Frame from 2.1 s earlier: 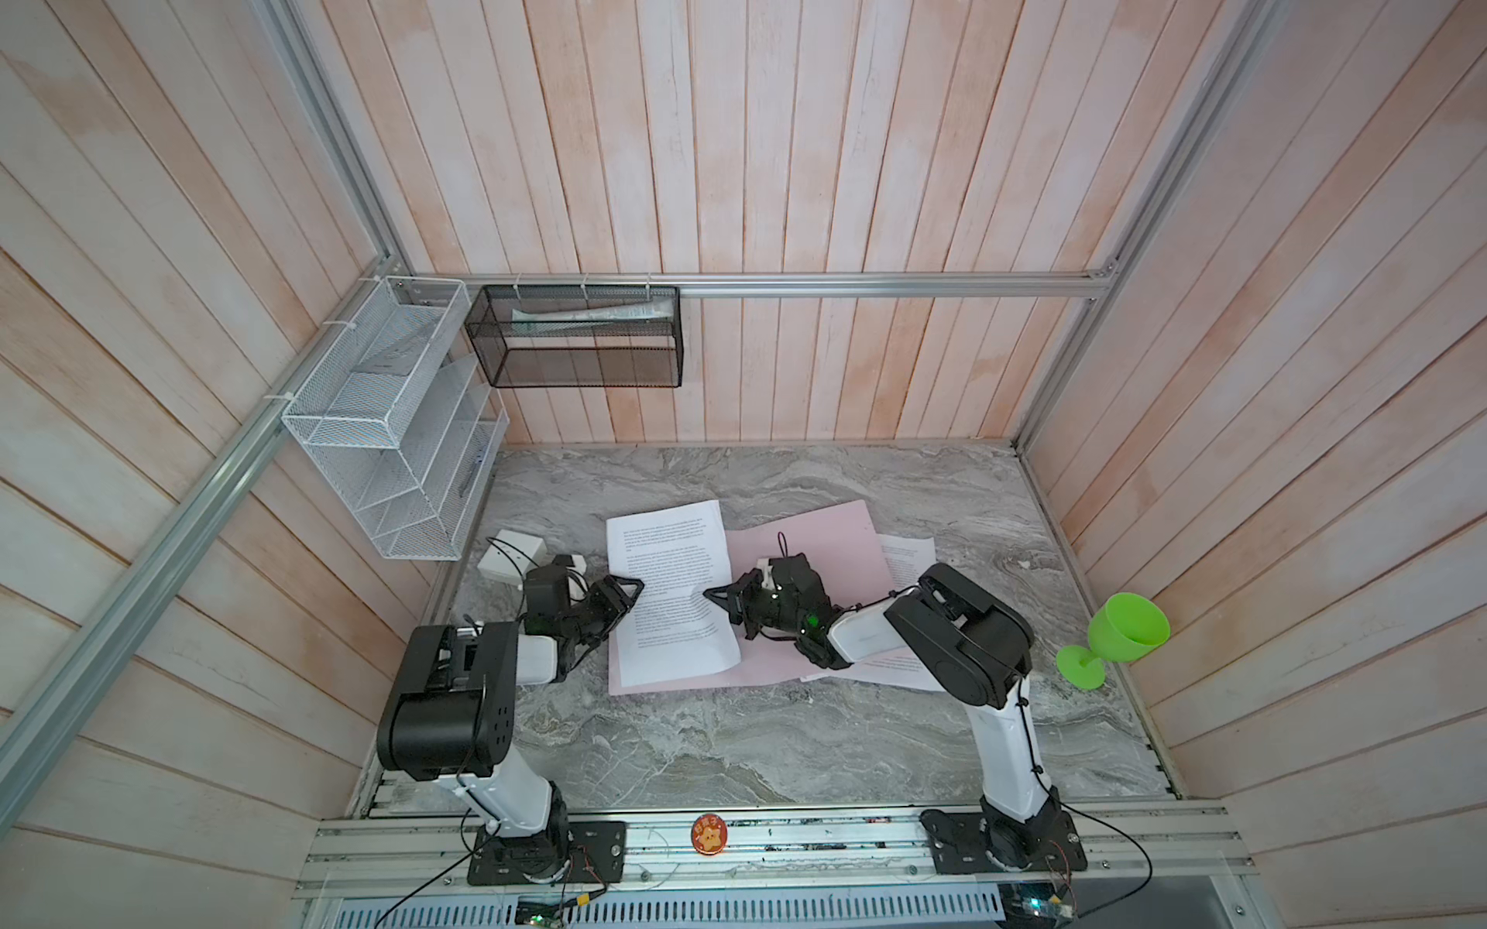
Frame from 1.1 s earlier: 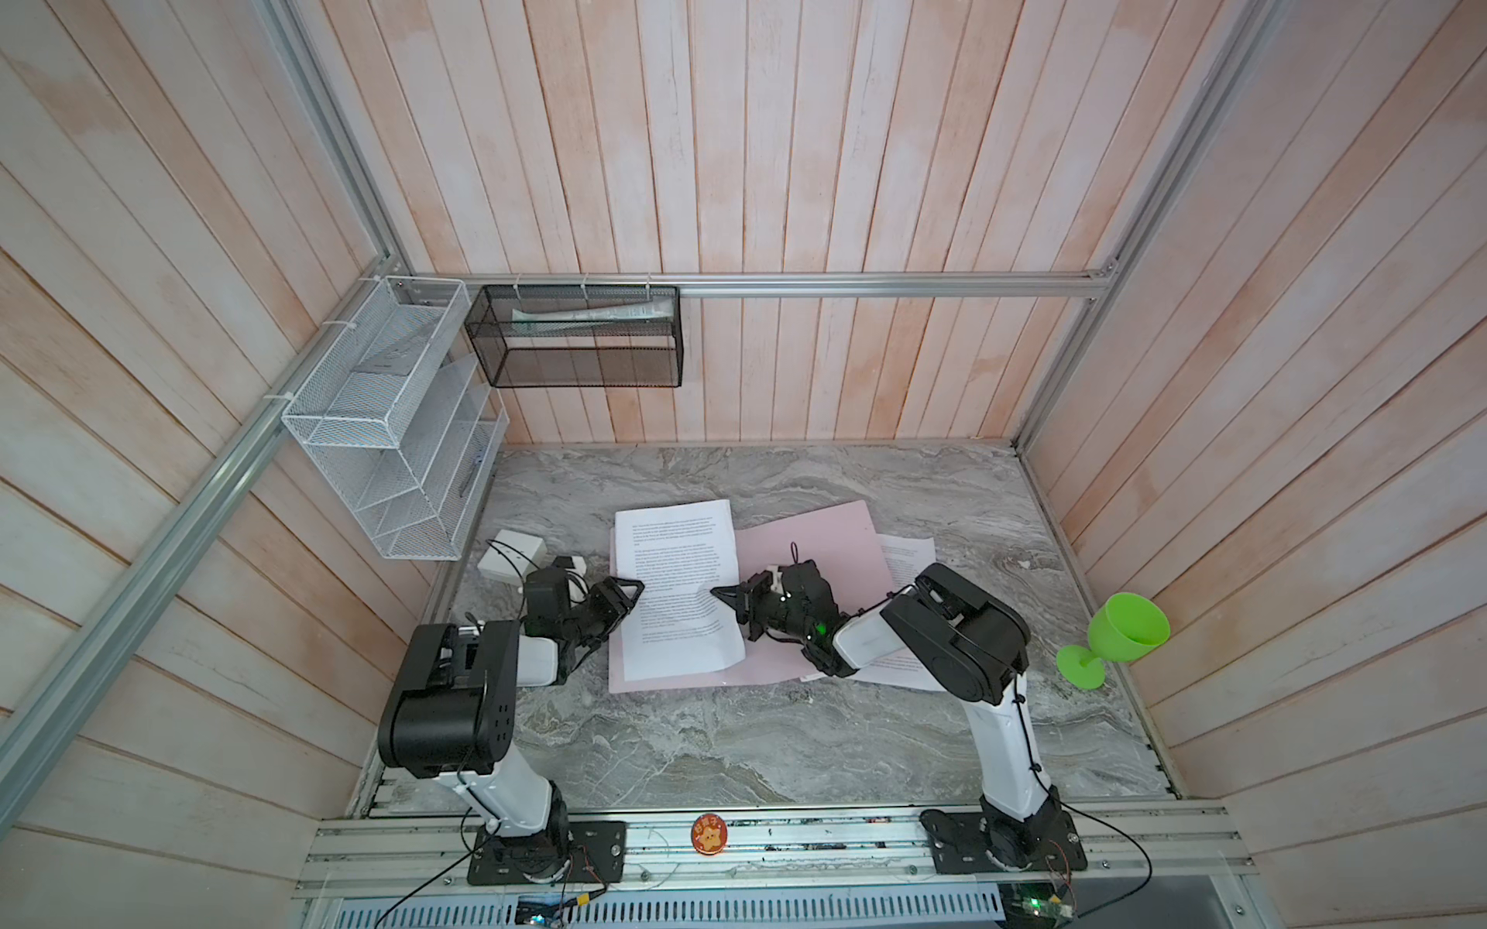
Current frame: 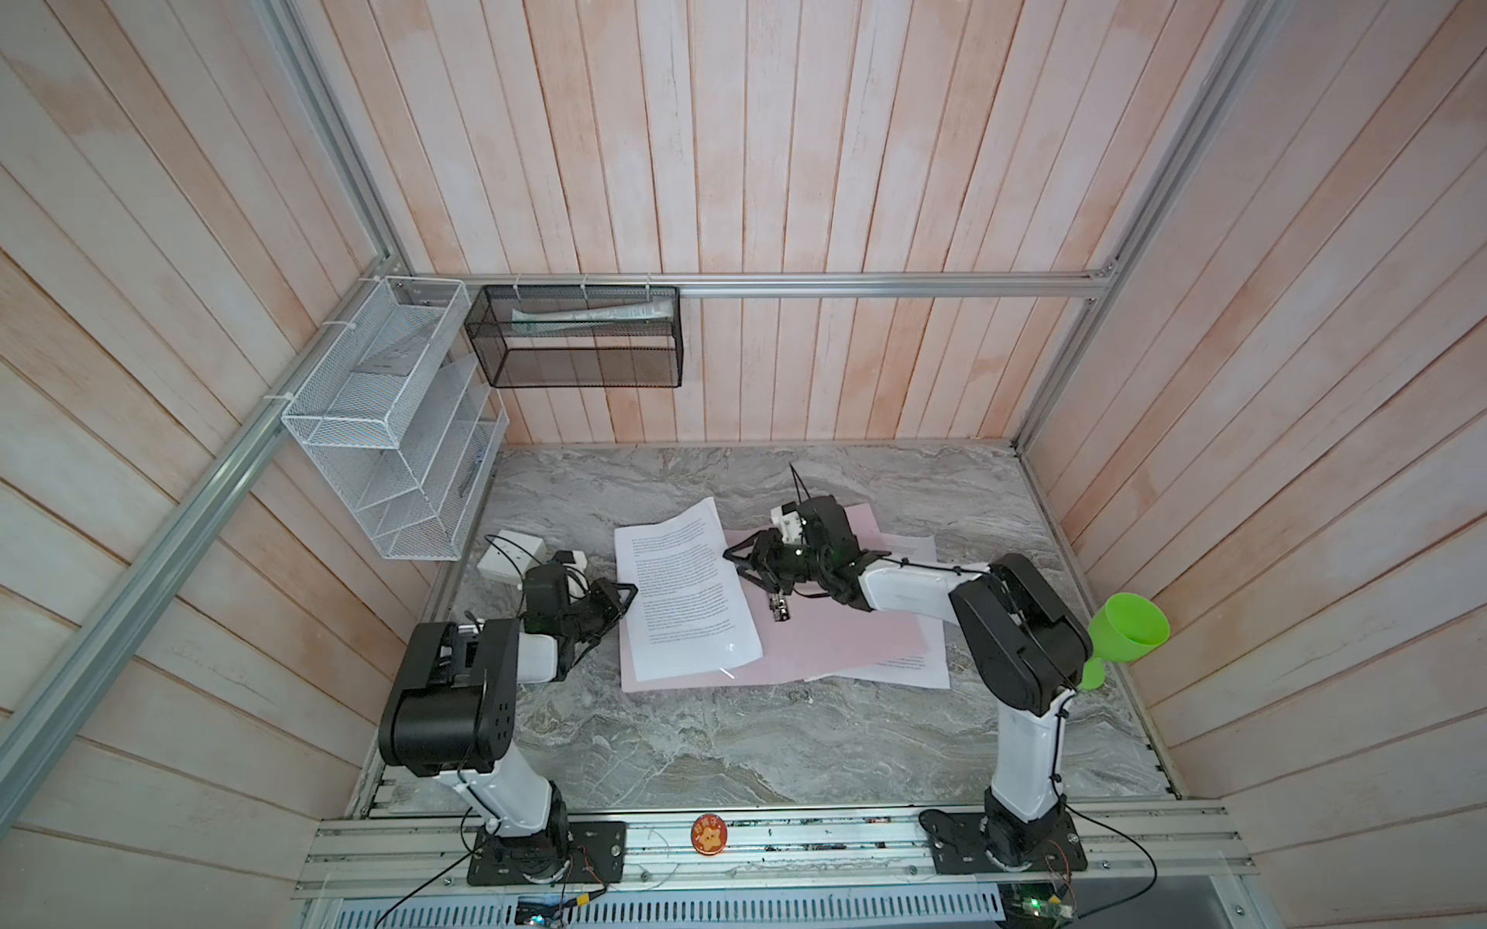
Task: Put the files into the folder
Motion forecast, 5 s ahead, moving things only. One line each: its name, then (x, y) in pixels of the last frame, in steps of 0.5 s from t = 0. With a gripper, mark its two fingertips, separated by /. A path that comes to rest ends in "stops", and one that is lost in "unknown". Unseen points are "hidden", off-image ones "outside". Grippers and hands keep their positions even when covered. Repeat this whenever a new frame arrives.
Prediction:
robot's left gripper: (633, 592)/(636, 588) (639, 581)/(639, 581) (641, 583)/(641, 583) (640, 586)/(644, 581) (637, 589)/(647, 576) (636, 589)/(647, 575) (636, 588)/(648, 574) (637, 588)/(649, 573) (638, 588)/(649, 573) (639, 587)/(649, 575) (637, 543)/(644, 535)
robot's right gripper: (725, 554)/(735, 568) (741, 521)/(755, 527) (724, 543)/(735, 549) (711, 560)/(712, 561) (711, 556)/(711, 556) (726, 542)/(726, 542) (742, 555)/(742, 555) (713, 545)/(713, 545) (707, 553)/(707, 553) (709, 575)/(709, 575) (731, 541)/(745, 551)

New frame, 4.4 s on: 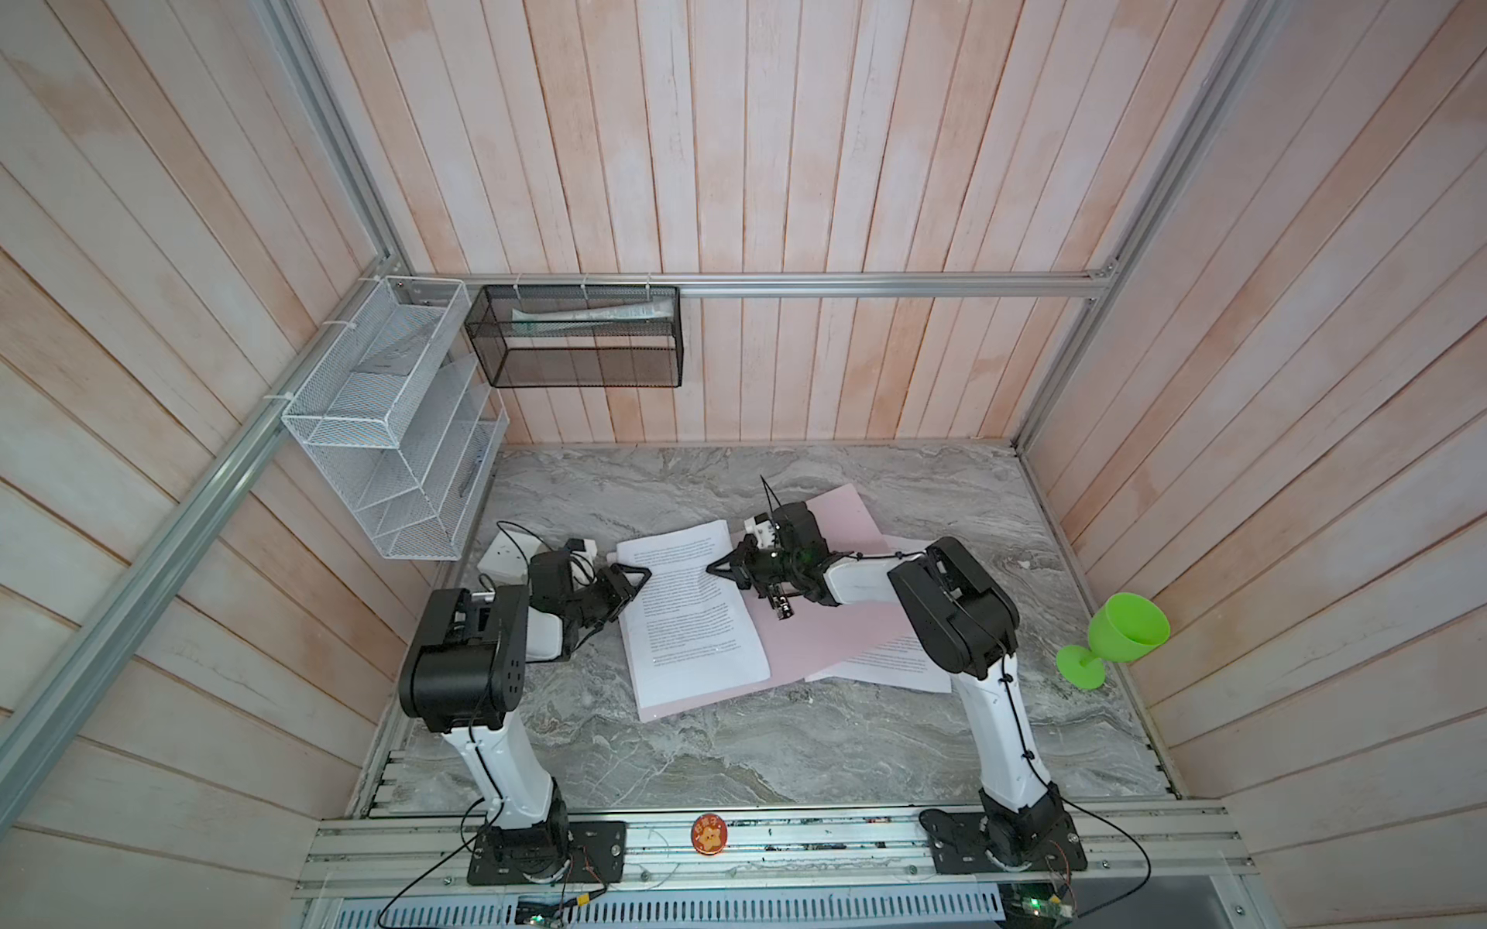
robot's left gripper: (638, 587)/(650, 573) (638, 563)/(644, 555) (637, 528)/(648, 516) (640, 536)/(649, 523) (640, 534)/(649, 521) (640, 529)/(649, 515) (604, 535)/(621, 512) (605, 618)/(632, 595) (608, 617)/(635, 594) (632, 608)/(635, 605) (634, 581)/(634, 581)
robot's right gripper: (707, 569)/(707, 569) (725, 549)/(738, 560) (736, 544)/(752, 552) (730, 547)/(746, 554) (711, 546)/(726, 553) (703, 544)/(718, 552) (787, 516)/(808, 525) (855, 538)/(889, 546) (856, 577)/(885, 583) (845, 586)/(872, 593) (843, 576)/(866, 584)

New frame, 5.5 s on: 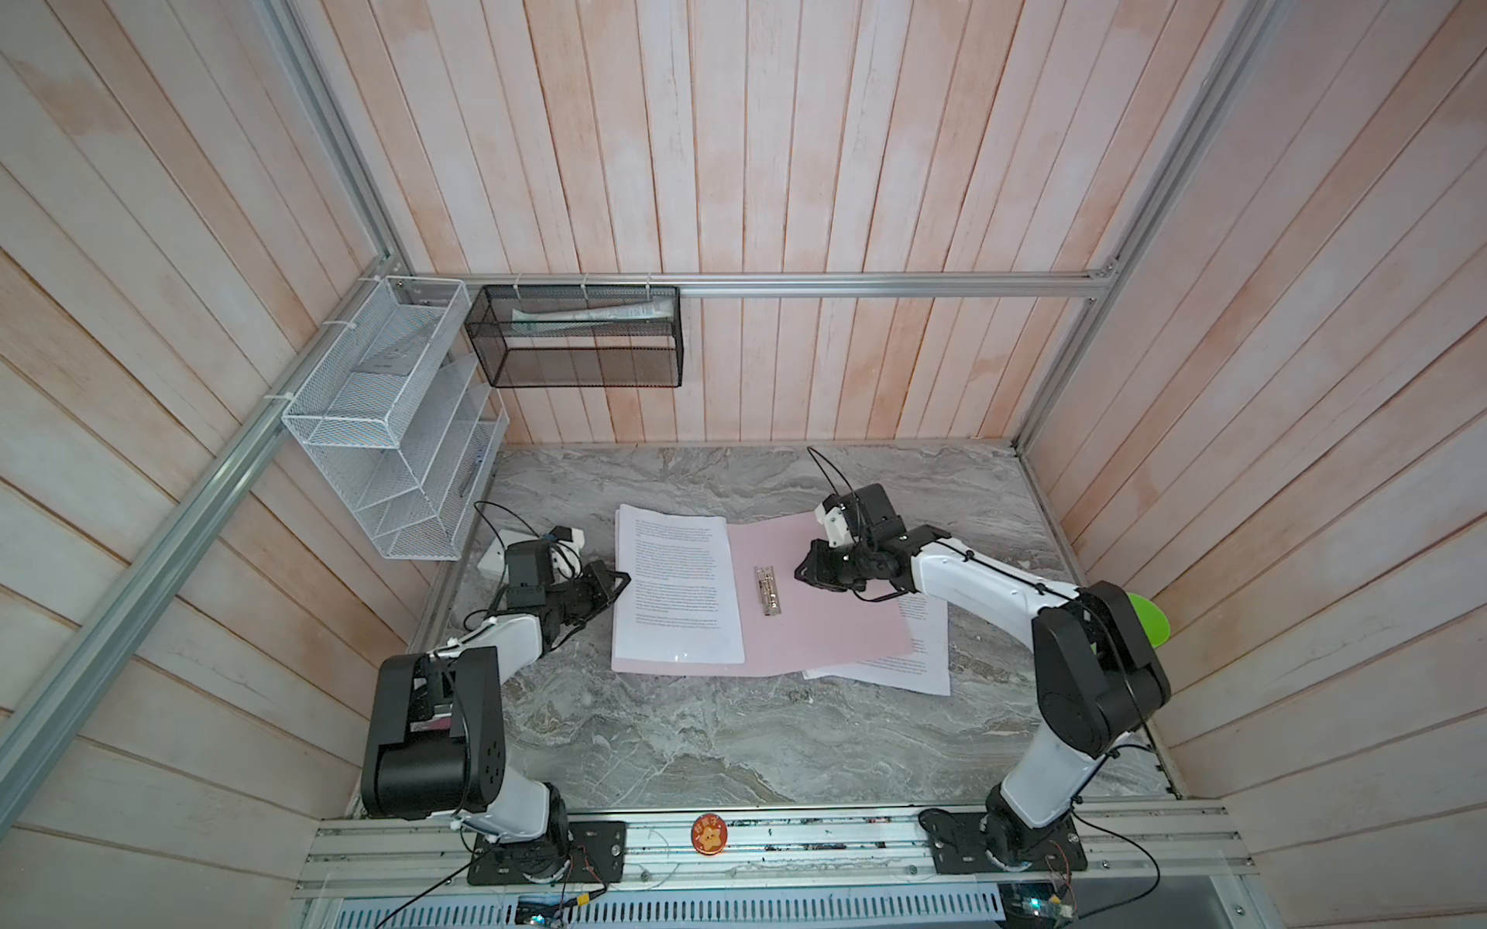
robot's right gripper: (797, 573)/(803, 575) (769, 596)/(773, 598) (764, 604)/(768, 605) (764, 607)/(768, 607) (763, 615)/(767, 616) (765, 612)/(768, 613) (770, 612)/(770, 612) (779, 608)/(779, 608) (757, 596)/(757, 596) (774, 570)/(774, 570) (776, 611)/(776, 611)

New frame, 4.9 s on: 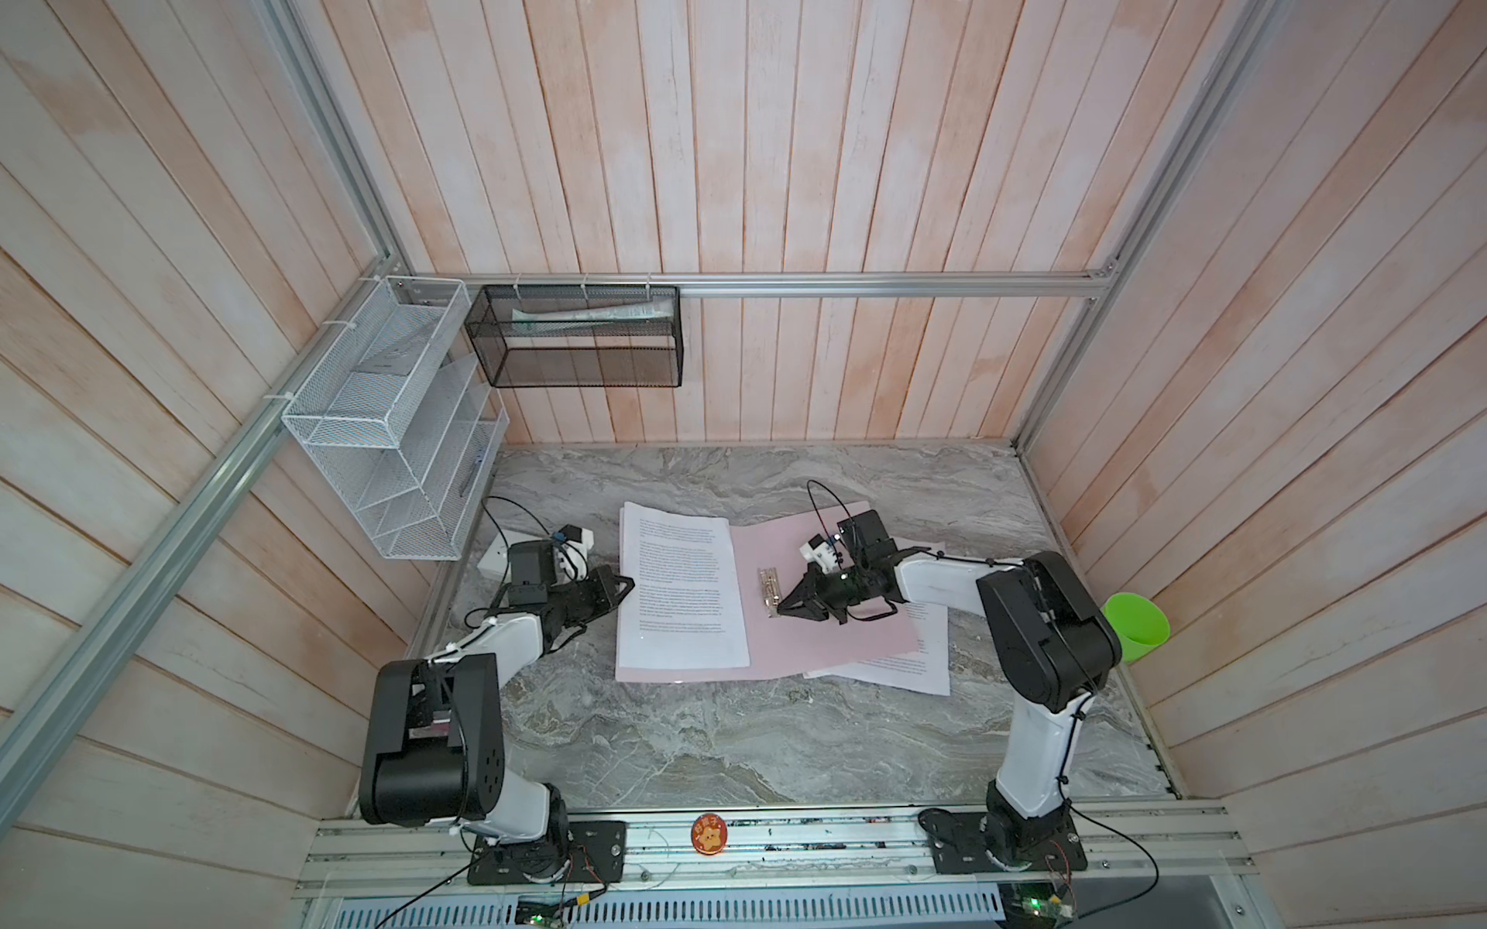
printed paper sheet: (885, 611) (885, 611) (885, 611) (885, 611) (884, 611) (878, 611) (873, 611) (885, 593) (917, 533) (904, 482) (862, 471)
robot's left gripper: (632, 584)/(632, 584) (625, 582)/(625, 582) (558, 545)/(603, 521) (684, 513)/(729, 504) (736, 550)/(777, 546) (745, 564)/(784, 559) (748, 570)/(785, 565) (747, 571)/(784, 566) (744, 571)/(781, 566) (724, 570)/(761, 563) (691, 559)/(728, 550)
robot's right gripper: (778, 609)/(778, 609) (751, 559)/(751, 559) (840, 547)/(849, 553) (956, 573)/(969, 586) (946, 576)/(954, 588) (932, 574)/(935, 584) (931, 581)/(931, 581) (944, 550)/(944, 550) (967, 502)/(967, 502) (936, 426)/(936, 426) (893, 439)/(893, 439)

